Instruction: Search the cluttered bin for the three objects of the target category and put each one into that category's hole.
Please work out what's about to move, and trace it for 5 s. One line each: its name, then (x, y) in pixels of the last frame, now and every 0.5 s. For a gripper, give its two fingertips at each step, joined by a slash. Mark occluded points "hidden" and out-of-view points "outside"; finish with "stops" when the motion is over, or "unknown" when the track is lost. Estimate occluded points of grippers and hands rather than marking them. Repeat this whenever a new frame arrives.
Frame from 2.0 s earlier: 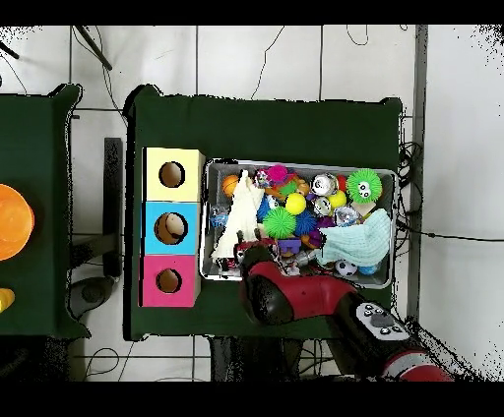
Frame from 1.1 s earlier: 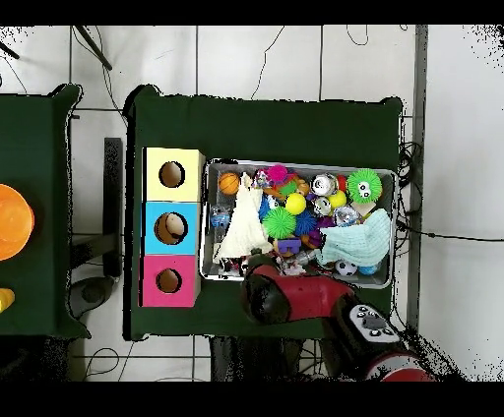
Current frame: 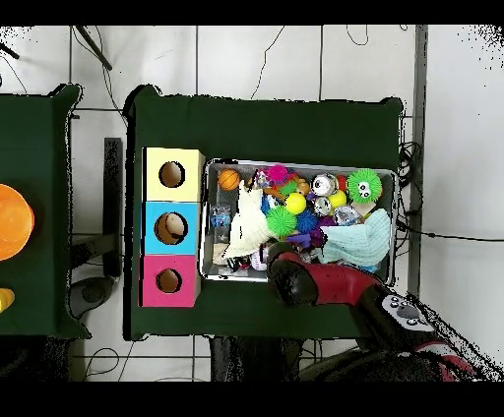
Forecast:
cream cloth: (250, 226) (249, 225) (248, 225) (248, 225) (249, 226) (250, 227) (250, 226) (252, 225) (255, 223) (257, 218) (257, 219)
green spiky ball: (281, 221) (281, 221) (280, 221) (281, 220) (281, 220) (283, 216) (284, 215) (286, 212) (288, 209) (288, 208) (286, 212)
yellow ball: (295, 204) (295, 204) (295, 204) (295, 204) (295, 203) (296, 201) (296, 201) (297, 199) (298, 196) (300, 193) (302, 198)
gripper: (272, 238)/(275, 238) (262, 237)/(276, 235) (264, 239)/(278, 237) (266, 237)/(280, 236) (272, 236)/(287, 235) (277, 228)/(291, 228) (279, 224)/(293, 224) (281, 219)/(296, 219) (283, 213)/(297, 214) (284, 206)/(297, 207) (287, 222)/(301, 223)

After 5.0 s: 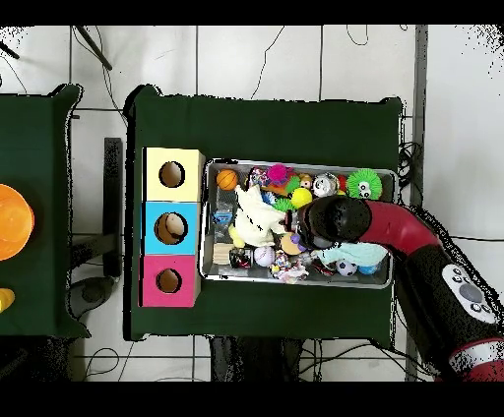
yellow ball: (302, 198) (300, 199) (300, 199) (300, 199) (300, 199) (301, 197) (304, 194) (307, 186) (300, 198) (295, 200) (295, 201)
gripper: (287, 222)/(301, 223) (291, 237)/(306, 237) (291, 242)/(306, 242) (286, 238)/(301, 238) (284, 219)/(299, 218) (282, 211)/(296, 210) (286, 205)/(300, 205) (294, 196)/(309, 196) (307, 177)/(322, 177) (316, 169)/(332, 169) (315, 164)/(331, 162)

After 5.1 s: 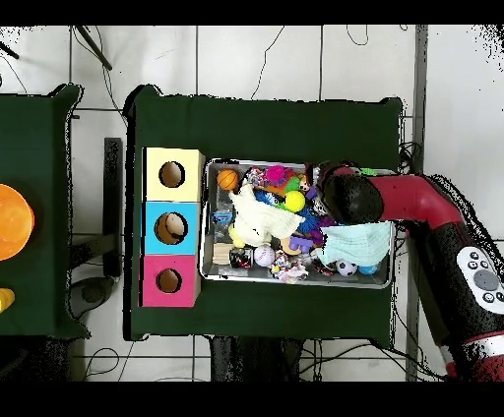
gripper: (314, 163)/(329, 161) (303, 167)/(318, 164) (299, 176)/(314, 172) (306, 183)/(321, 180) (306, 184)/(320, 182) (307, 180)/(322, 178) (307, 179)/(322, 178) (308, 177)/(322, 176) (309, 175)/(323, 176) stops

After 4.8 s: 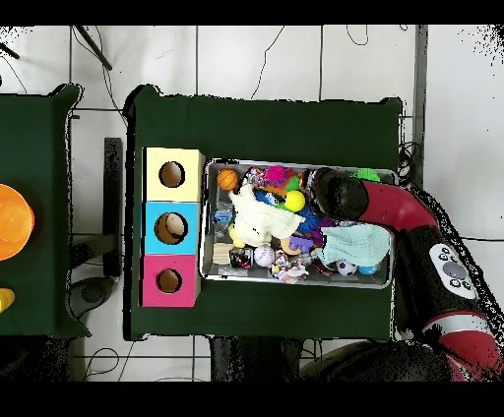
gripper: (312, 174)/(326, 176) (312, 174)/(326, 177) (311, 175)/(325, 178) (306, 181)/(320, 183) (304, 183)/(318, 186) (305, 182)/(319, 185) (315, 182)/(316, 182) (317, 183)/(317, 183) (319, 185)/(319, 185) (306, 183)/(320, 188) (306, 182)/(320, 187)

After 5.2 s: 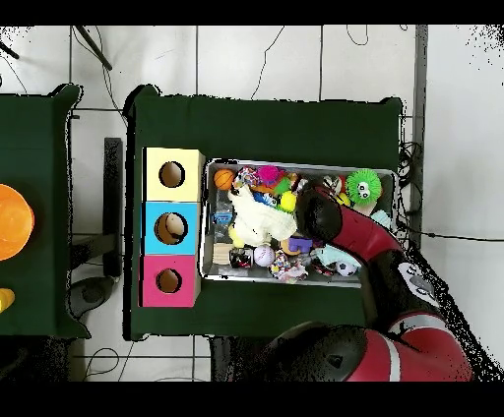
gripper: (306, 178)/(319, 184) (305, 178)/(317, 185) (301, 185)/(313, 192) (298, 191)/(310, 199) (293, 205)/(304, 213) (295, 205)/(307, 213) (298, 204)/(309, 212) (301, 196)/(312, 203) stops

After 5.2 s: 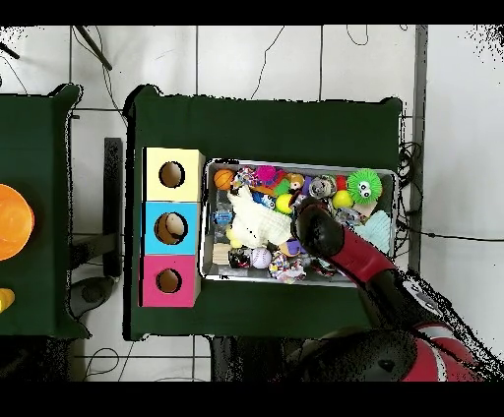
yellow ball: (286, 204) (285, 205) (285, 205) (285, 205) (285, 207) (284, 212) stops
gripper: (300, 193)/(311, 200) (299, 194)/(311, 201) (299, 194)/(311, 201) (299, 194)/(310, 201) (299, 199)/(310, 206) (304, 210)/(316, 217) (297, 212)/(309, 217) (298, 211)/(310, 215) (297, 206)/(310, 210) (294, 204)/(308, 206) (302, 212)/(315, 215)

